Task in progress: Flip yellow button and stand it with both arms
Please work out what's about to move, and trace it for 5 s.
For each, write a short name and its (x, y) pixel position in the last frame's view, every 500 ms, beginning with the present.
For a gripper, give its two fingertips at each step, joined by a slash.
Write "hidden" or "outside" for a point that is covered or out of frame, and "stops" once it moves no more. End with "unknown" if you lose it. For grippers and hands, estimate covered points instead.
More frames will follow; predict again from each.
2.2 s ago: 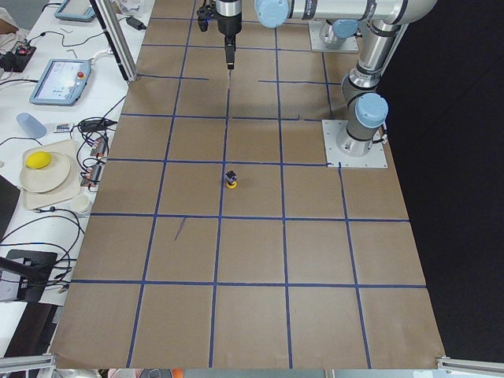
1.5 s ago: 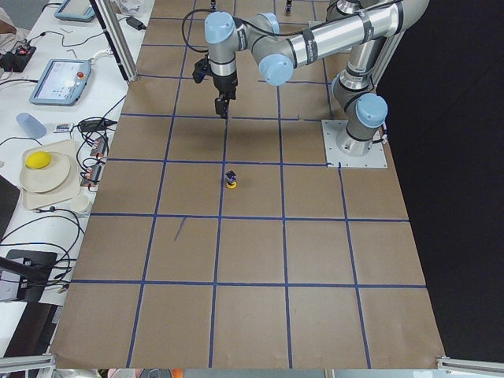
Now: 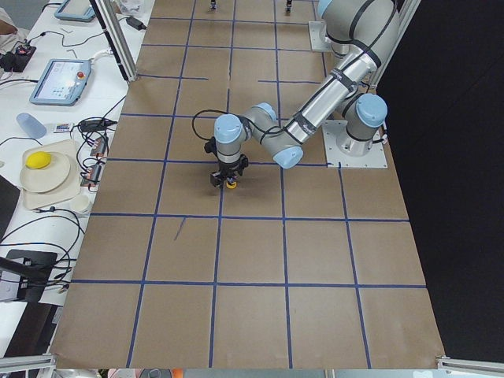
yellow push button with black body: (231, 180) (230, 179) (230, 156) (232, 114) hidden hidden hidden hidden hidden hidden hidden
robot's left gripper: (222, 188)/(240, 176) (224, 187)/(237, 178) (229, 173)/(235, 168) (230, 125)/(236, 119) (236, 70)/(240, 62) (245, 22)/(247, 13) outside outside stops

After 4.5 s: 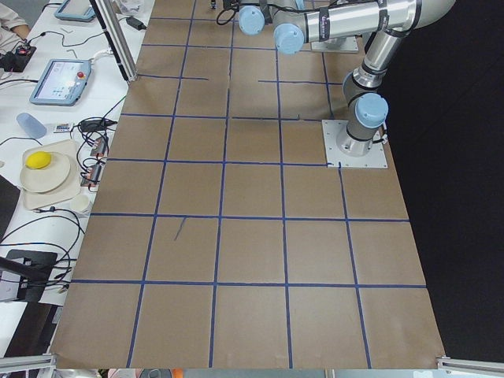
robot's left gripper: outside outside outside outside (251, 5)/outside (245, 36)/(247, 12) (235, 71)/(238, 50) (230, 81)/(233, 64) (227, 73)/(230, 58) (227, 64)/(230, 49) (226, 60)/(231, 43)
robot's right gripper: outside outside outside outside outside outside outside outside outside outside (245, 2)/outside

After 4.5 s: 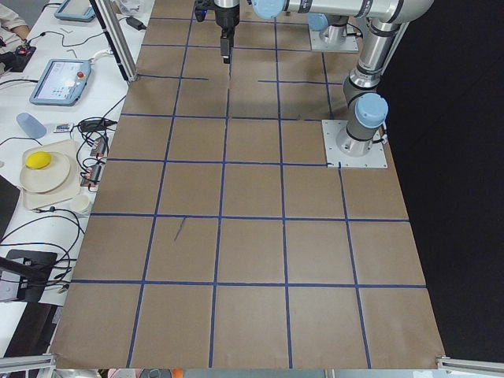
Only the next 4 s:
robot's left gripper: (227, 64)/(230, 48) (226, 60)/(231, 43) (228, 63)/(231, 47) (237, 59)/(238, 44) (231, 54)/(233, 38) (232, 47)/(234, 31) stops
robot's right gripper: outside (245, 2)/outside (245, 2)/outside (245, 5)/outside (249, 6)/outside outside outside outside outside

